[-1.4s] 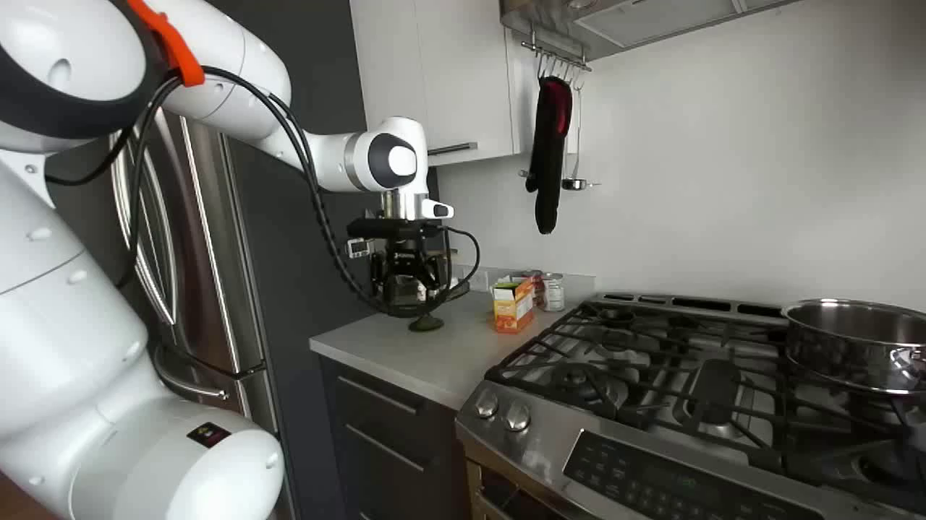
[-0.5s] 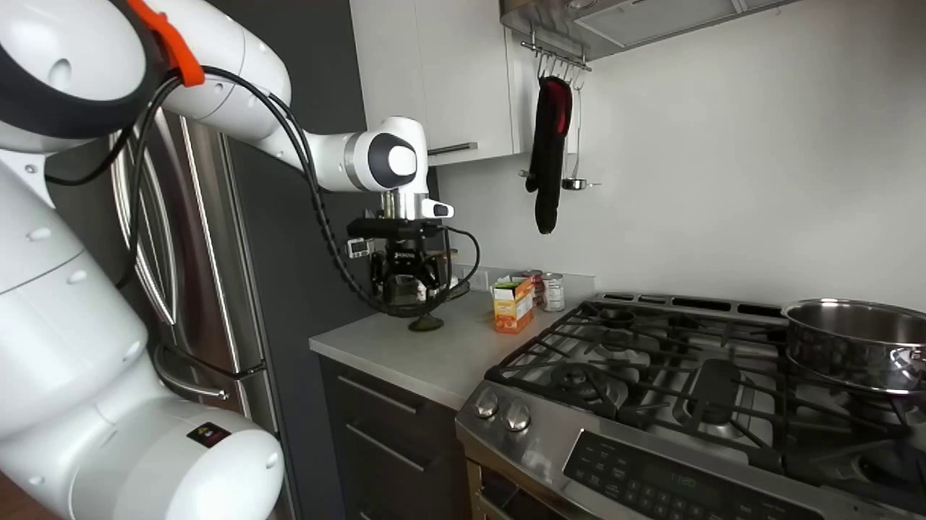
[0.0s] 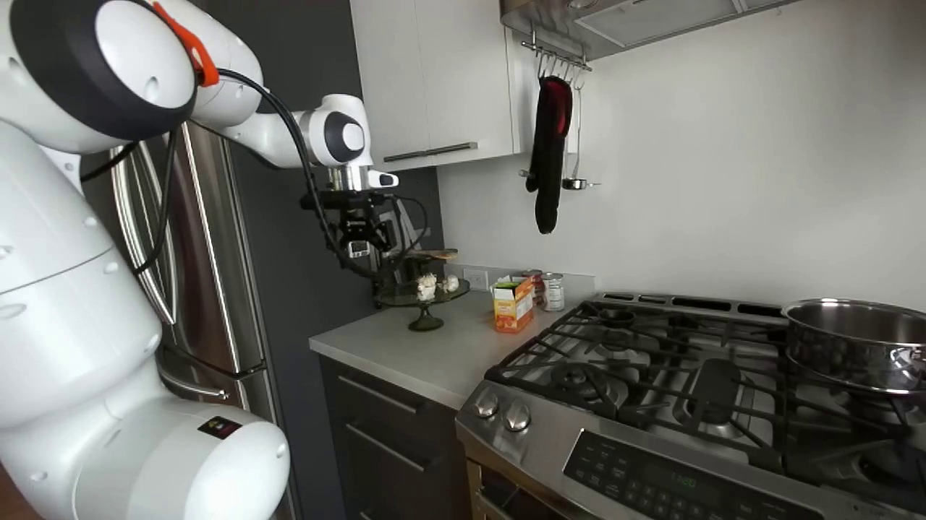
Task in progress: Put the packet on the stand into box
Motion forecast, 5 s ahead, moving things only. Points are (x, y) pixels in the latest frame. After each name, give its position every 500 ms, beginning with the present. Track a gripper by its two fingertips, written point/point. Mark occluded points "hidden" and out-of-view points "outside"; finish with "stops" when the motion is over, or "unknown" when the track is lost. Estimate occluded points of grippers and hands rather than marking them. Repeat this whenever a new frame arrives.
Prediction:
gripper: (386, 269)/(350, 269) (358, 243)/(331, 239) (358, 243)/(332, 238) (362, 237)/(340, 230) (375, 239)/(368, 235) (392, 237)/(392, 237) (405, 244)/(405, 244) (406, 249)/(406, 249) stops

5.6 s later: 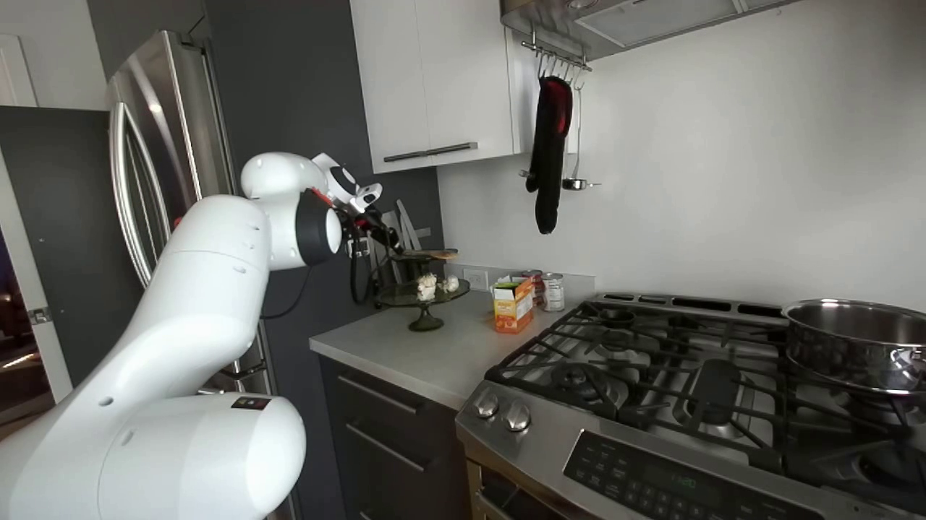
gripper: (404, 251)/(404, 251) (404, 248)/(404, 248) (394, 240)/(391, 239) (391, 233)/(383, 223) (389, 245)/(385, 227) (399, 253)/(396, 231) (401, 251)/(397, 230) (398, 253)/(394, 229) (401, 263)/(397, 237) (398, 264)/(393, 237) (390, 264)/(385, 237)

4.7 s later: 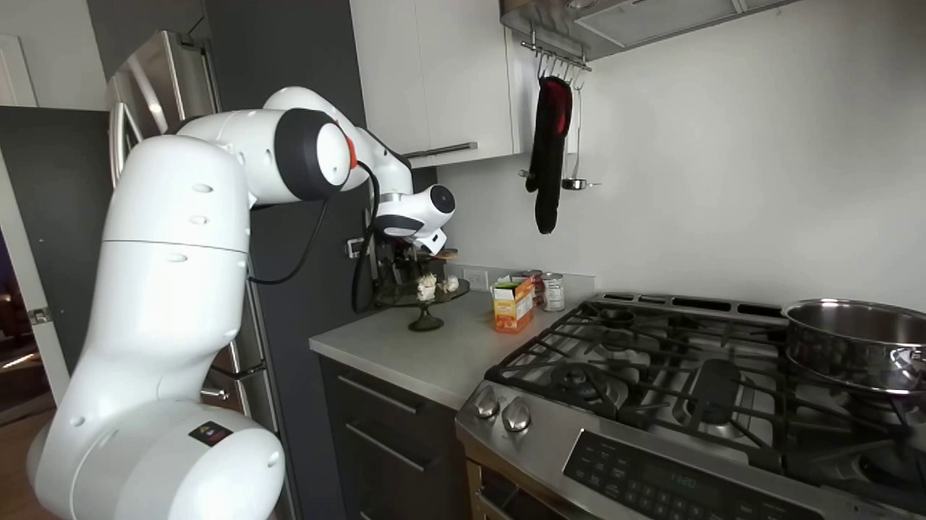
small green packet: (405, 290) (405, 290) (405, 290) (405, 290) (405, 290) (403, 282) (406, 259) (445, 235) (474, 232) (477, 233) (490, 245)
gripper: (393, 264)/(388, 236) (390, 264)/(385, 241) (397, 267)/(393, 248) (397, 262)/(395, 254) (396, 260)/(396, 257) (396, 255)/(396, 255) (397, 231)/(397, 231) (437, 225)/(437, 224) (463, 228)/(463, 228) (466, 230)/(466, 229) (478, 242)/(478, 242)

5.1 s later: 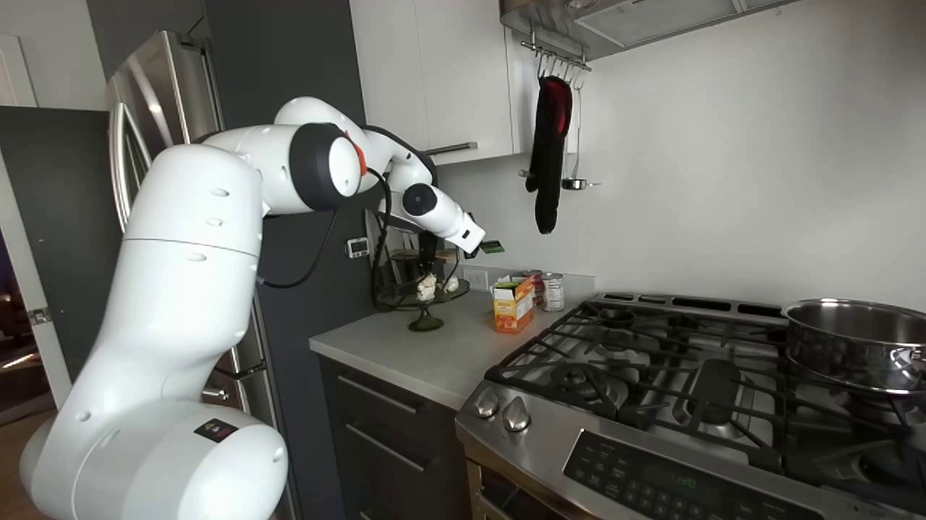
small green packet: (492, 247) (503, 261) (514, 274) (511, 278) (509, 282) stops
gripper: (481, 245)/(481, 245) (496, 259)/(496, 259) (503, 273)/(503, 273) (502, 283)/(502, 282) (500, 285)/(500, 285) (500, 280)/(499, 269) (500, 270)/(499, 244) (497, 263)/(490, 236) (486, 266)/(471, 246) (468, 264)/(444, 249) (461, 265)/(434, 256)

